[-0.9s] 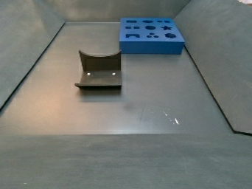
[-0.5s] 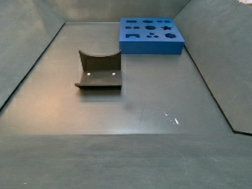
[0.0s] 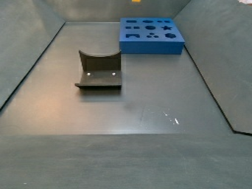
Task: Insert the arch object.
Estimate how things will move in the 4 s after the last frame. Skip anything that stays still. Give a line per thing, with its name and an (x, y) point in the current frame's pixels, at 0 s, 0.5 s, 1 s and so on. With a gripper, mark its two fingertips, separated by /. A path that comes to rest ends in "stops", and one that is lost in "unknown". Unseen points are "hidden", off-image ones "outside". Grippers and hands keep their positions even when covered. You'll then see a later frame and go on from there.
orange arch block: (136, 0) (136, 2) (135, 7) (135, 13) (136, 18) (135, 20) (134, 22) (134, 27) (135, 33)
robot gripper: outside outside (137, 1)/(137, 0) (137, 9)/(136, 7) (136, 15)/(136, 13) (136, 17)/(135, 15) (134, 19)/(134, 16) (134, 25)/(134, 22) (135, 31)/(135, 28)

